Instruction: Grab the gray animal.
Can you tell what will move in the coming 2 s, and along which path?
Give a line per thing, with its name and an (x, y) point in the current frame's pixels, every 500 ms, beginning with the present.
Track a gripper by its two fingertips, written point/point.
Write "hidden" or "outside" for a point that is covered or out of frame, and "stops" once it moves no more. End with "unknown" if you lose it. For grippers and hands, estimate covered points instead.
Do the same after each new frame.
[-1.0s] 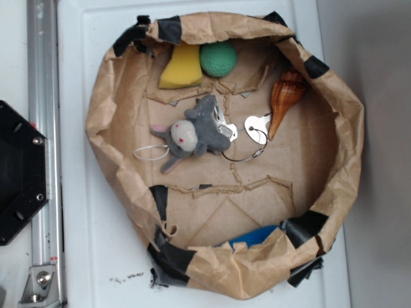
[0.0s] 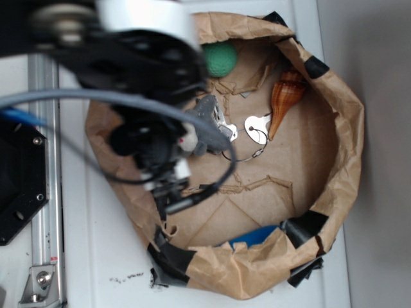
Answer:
gray plush animal: (195, 132) hidden hidden (222, 122) hidden
robot's right gripper: (102, 83)/(131, 161) (166, 116)/(187, 174) (186, 133)/(199, 188) (209, 116)/(219, 156) (205, 103)/(214, 147)

